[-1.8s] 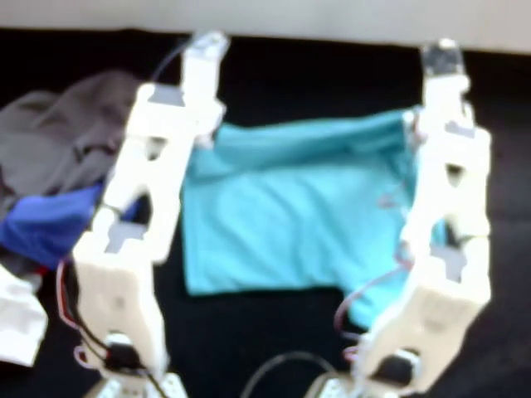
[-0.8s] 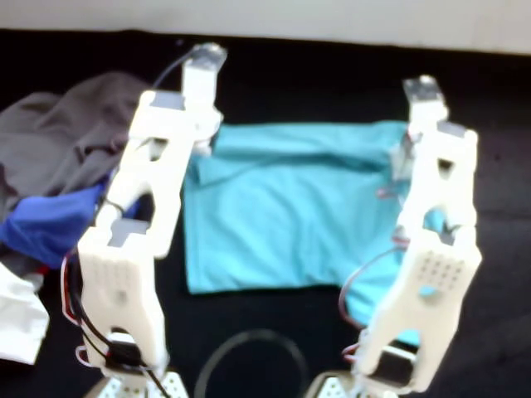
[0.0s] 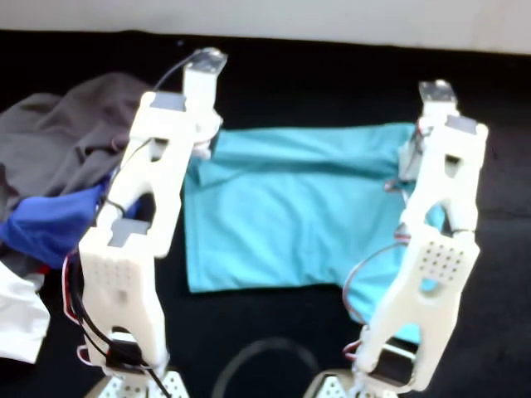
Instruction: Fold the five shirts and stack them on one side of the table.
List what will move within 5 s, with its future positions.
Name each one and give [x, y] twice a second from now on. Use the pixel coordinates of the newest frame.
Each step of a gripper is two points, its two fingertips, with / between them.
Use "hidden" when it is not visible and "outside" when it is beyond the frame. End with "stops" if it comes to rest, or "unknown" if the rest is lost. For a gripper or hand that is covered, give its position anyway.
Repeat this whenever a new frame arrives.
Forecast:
turquoise printed T-shirt: [320, 216] [320, 217] [322, 224] [324, 234] [325, 236] stops
left gripper: [191, 172]/[196, 173] [190, 153]/[195, 155] [197, 192]/[203, 195] [195, 226]/[201, 229] [192, 228]/[198, 231] [188, 241]/[193, 244] [191, 266]/[199, 271] [192, 273]/[200, 279] [192, 274]/[201, 279] [192, 271]/[212, 283] [184, 217]/[201, 222]
right gripper: [409, 178]/[415, 179] [421, 165]/[426, 166] [432, 178]/[438, 180] [449, 226]/[455, 227] [445, 248]/[451, 249] [441, 264]/[447, 266] [446, 263]/[452, 265] [444, 269]/[450, 271] [444, 282]/[452, 284] [443, 285]/[460, 288] [453, 245]/[473, 249]

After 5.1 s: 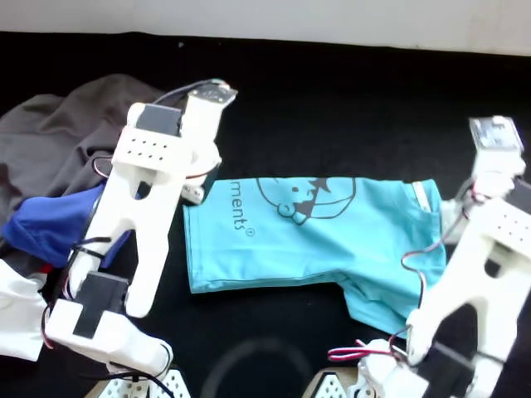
turquoise printed T-shirt: [326, 240] [325, 229] [324, 219] [323, 212] stops
left gripper: [182, 203]/[197, 206] [189, 194]/[202, 197] [197, 185]/[206, 187] [199, 182]/[207, 184] [191, 189]/[201, 192] [189, 218]/[199, 221] [187, 252]/[198, 256] [183, 235]/[196, 240] [178, 230]/[190, 234] stops
right gripper: [455, 235]/[476, 240] [441, 213]/[460, 216] [426, 190]/[443, 193] [425, 169]/[441, 172] [445, 150]/[462, 153] [424, 195]/[441, 196] [392, 255]/[410, 255] [381, 272]/[398, 269] [388, 271]/[405, 267] [387, 274]/[405, 270] [384, 279]/[401, 275]

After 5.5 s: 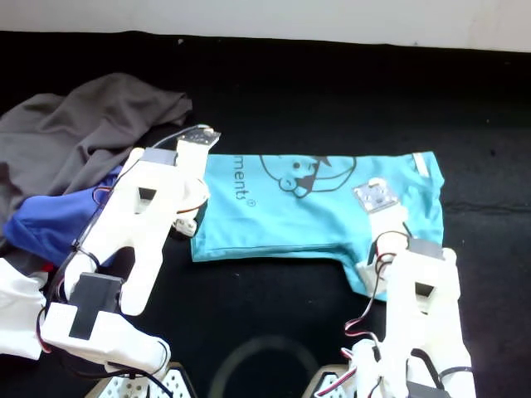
right gripper: [380, 284]/[397, 280] [379, 281]/[395, 277] [377, 279]/[392, 275] [376, 277]/[390, 272] [381, 272]/[392, 269] [386, 267]/[395, 265] [384, 266]/[392, 265] [382, 266]/[389, 265] [379, 266]/[386, 265] [391, 254]/[397, 252] [389, 270]/[402, 265]

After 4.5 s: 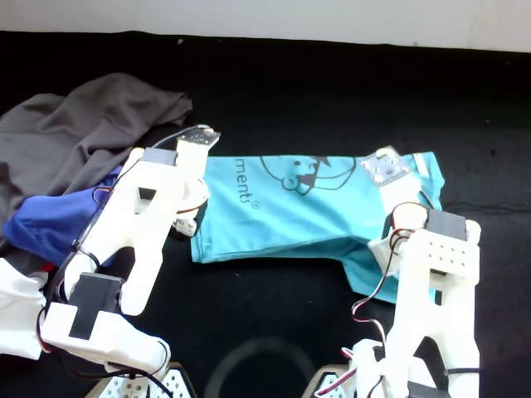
left gripper: [176, 235]/[188, 239] [176, 235]/[188, 239] [176, 232]/[188, 236] [176, 232]/[188, 236] [178, 256]/[191, 260] stops
right gripper: [391, 254]/[397, 252] [389, 270]/[402, 265] [401, 279]/[417, 276] [403, 294]/[418, 294] [433, 277]/[442, 279] [410, 292]/[420, 292] [406, 299]/[424, 295] [392, 315]/[412, 301] [392, 315]/[406, 303] [409, 286]/[415, 282] [427, 233]/[432, 231]

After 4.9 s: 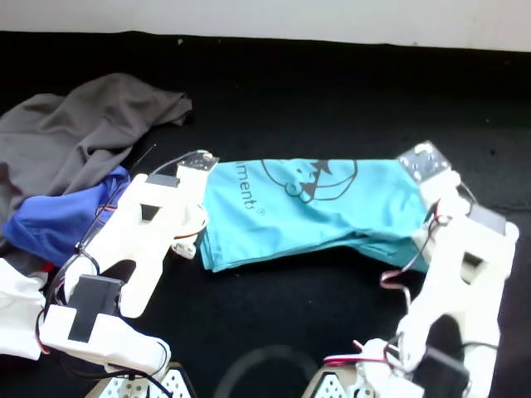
left gripper: [178, 257]/[191, 261] [178, 257]/[191, 261] [178, 256]/[191, 260] [195, 263]/[207, 268] [207, 268]/[218, 274] [194, 261]/[204, 268] [194, 261]/[204, 268] [190, 253]/[201, 259] [179, 233]/[192, 238] [168, 213]/[184, 217] [180, 216]/[197, 220]
right gripper: [431, 240]/[436, 238] [410, 204]/[416, 202] [419, 184]/[425, 183] [420, 188]/[425, 188] [393, 197]/[398, 196] [364, 200]/[370, 198] [358, 205]/[369, 202] [359, 205]/[376, 202] [372, 201]/[390, 198] [385, 197]/[404, 194] [383, 241]/[402, 239]

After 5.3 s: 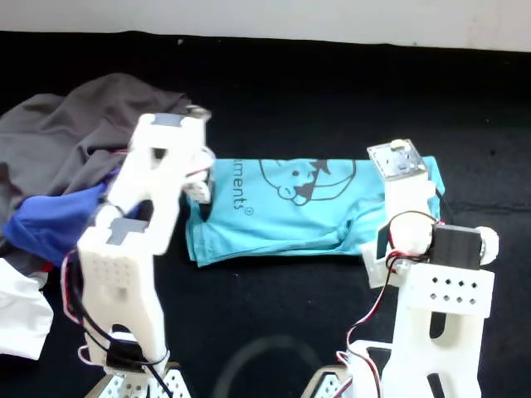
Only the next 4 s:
turquoise printed T-shirt: [314, 207] [283, 206] [296, 205] [325, 203] [345, 202] stops
left gripper: [187, 218]/[204, 221] [163, 204]/[169, 206] [208, 191]/[214, 194] [299, 193]/[304, 196] [350, 192]/[356, 196] [328, 182]/[338, 189] [308, 177]/[322, 185] [354, 227]/[365, 238] [344, 187]/[356, 198]
right gripper: [382, 268]/[402, 266] [412, 289]/[429, 293] [409, 311]/[423, 315] stops

